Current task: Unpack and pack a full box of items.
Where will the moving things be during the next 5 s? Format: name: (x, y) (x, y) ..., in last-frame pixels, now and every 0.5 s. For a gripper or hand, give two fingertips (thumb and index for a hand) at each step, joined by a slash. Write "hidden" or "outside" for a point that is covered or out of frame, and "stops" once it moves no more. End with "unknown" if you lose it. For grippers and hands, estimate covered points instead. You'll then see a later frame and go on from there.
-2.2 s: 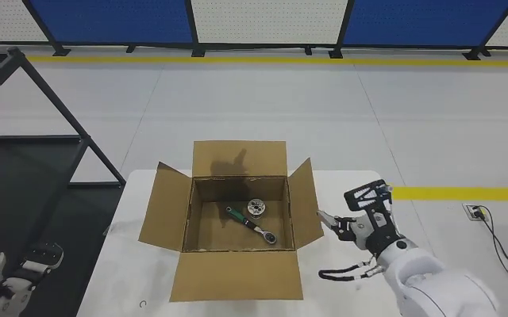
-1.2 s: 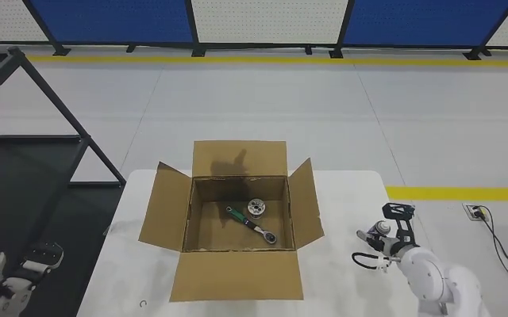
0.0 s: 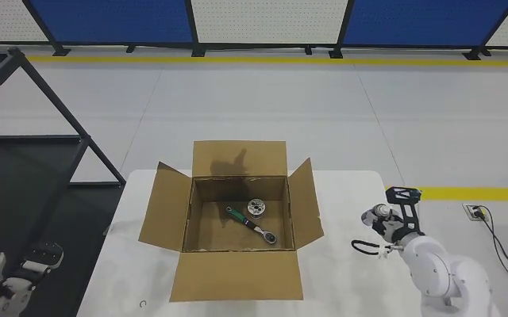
small spray can: (375, 215) (348, 175) (332, 166) (329, 163) (287, 180) (245, 197) (243, 200) (230, 214) (229, 217) (228, 220) (227, 222)
robot's left gripper: (53, 244)/outside (53, 244)/outside (53, 244)/outside (52, 244)/outside (39, 239)/outside stops
robot's right gripper: (371, 213)/(382, 214) (343, 177)/(356, 174) (327, 168)/(340, 164) (324, 165)/(337, 161) (279, 170)/(291, 164) (239, 200)/(249, 195) (238, 204)/(248, 198) (225, 218)/(233, 212) (227, 219)/(236, 213) (226, 227)/(233, 219) (216, 234)/(239, 212)

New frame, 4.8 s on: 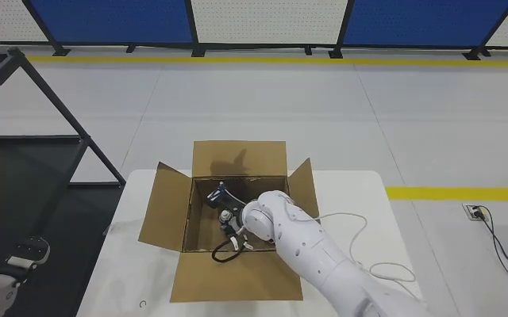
robot's left gripper: (40, 239)/outside (40, 239)/outside (40, 239)/outside (40, 239)/outside (49, 236)/outside (78, 238)/(19, 253) (108, 238)/(71, 245) (119, 233)/(86, 238) (124, 227)/(103, 223) (140, 224)/(129, 218) (165, 223)/(157, 218)
robot's right gripper: (222, 229)/(234, 218) (210, 233)/(240, 204) (202, 228)/(234, 195) (202, 231)/(234, 197) (200, 224)/(236, 191) (223, 226)/(267, 195) (254, 203)/(301, 182) (292, 203)/(334, 194) (300, 200)/(329, 205) (274, 213)/(302, 211) (251, 209)/(279, 210)

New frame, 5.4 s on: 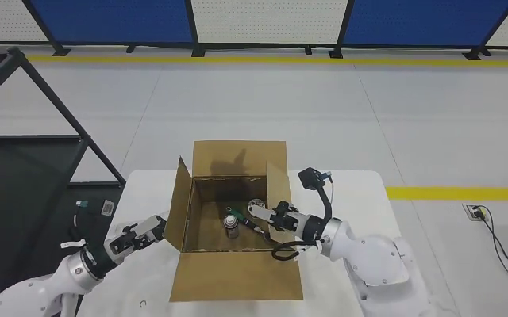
robot's left gripper: (165, 223)/(157, 218) (195, 223)/(199, 211) (201, 226)/(208, 211) (208, 233)/(222, 215) (209, 234)/(223, 216) (201, 223)/(205, 209) (166, 225)/(146, 217) (158, 226)/(133, 219) (158, 226)/(133, 219) (154, 202)/(131, 192) (163, 183)/(150, 169)
robot's right gripper: (251, 209)/(279, 210) (244, 198)/(268, 210) (244, 197)/(268, 211) (240, 201)/(265, 216) (240, 202)/(266, 216) (236, 201)/(261, 211) (235, 196)/(262, 211) (236, 197)/(263, 213) (234, 195)/(261, 211) (233, 209)/(258, 220) (250, 233)/(272, 242)

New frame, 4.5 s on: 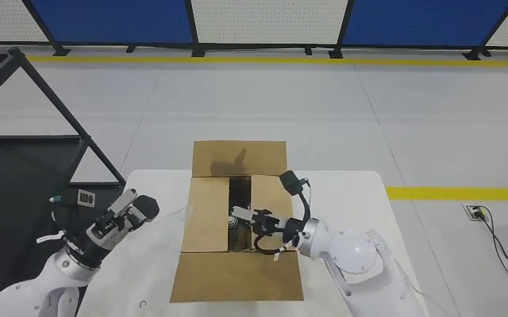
robot's left gripper: (154, 202)/(131, 192) (163, 183)/(150, 169) (167, 181)/(162, 166) (176, 164)/(184, 148) (176, 164)/(187, 152) (179, 165)/(195, 157) (188, 164)/(205, 157) (188, 164)/(205, 157) (184, 165)/(198, 156) (189, 165)/(206, 156) (194, 165)/(209, 159)
robot's right gripper: (233, 209)/(258, 220) (250, 233)/(272, 242) (250, 236)/(270, 244) (281, 265)/(294, 273) (286, 262)/(299, 274) (296, 270)/(303, 289) (293, 288)/(299, 309) (293, 288)/(299, 309) (293, 274)/(300, 296) (299, 273)/(305, 297) (301, 281)/(308, 311)

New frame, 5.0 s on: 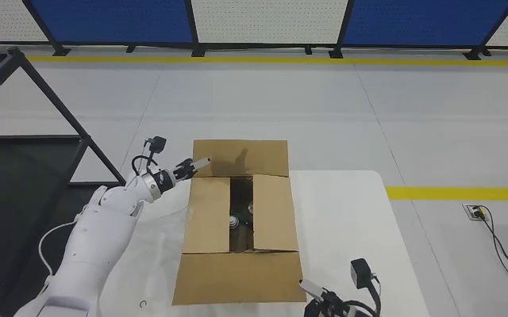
small spray can: (233, 227) (233, 230) (235, 234) (235, 237) (236, 240) hidden hidden hidden hidden hidden hidden
brown cardboard box: (240, 224) (244, 227) (248, 236) stops
robot's left gripper: (194, 165)/(209, 159) (193, 165)/(204, 169) (191, 169)/(201, 179) (190, 181)/(197, 193) (201, 195)/(201, 212) (205, 207)/(205, 223) (202, 214)/(203, 230) (204, 218)/(207, 234) (205, 216)/(211, 232) (206, 218)/(213, 234) (194, 202)/(193, 217)
robot's right gripper: (301, 281)/(308, 311) (281, 287)/(293, 315) (269, 282)/(280, 307) (262, 277)/(273, 300) (268, 235)/(265, 261) (269, 199)/(269, 226) (292, 183)/(286, 211) (296, 180)/(285, 208) (301, 188)/(287, 215) (292, 181)/(281, 208) (286, 184)/(282, 211)

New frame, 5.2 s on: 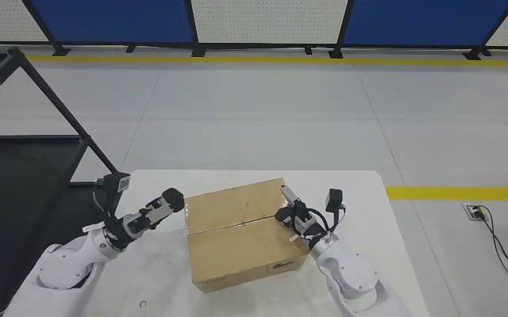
robot's left gripper: (181, 194)/(169, 208) (170, 197)/(150, 210) (160, 207)/(141, 218) (154, 228)/(132, 237) (145, 236)/(126, 240) (152, 260)/(132, 244) (162, 257)/(149, 235) (171, 242)/(151, 215) (151, 227)/(115, 209) (123, 233)/(78, 230) (107, 231)/(56, 234)

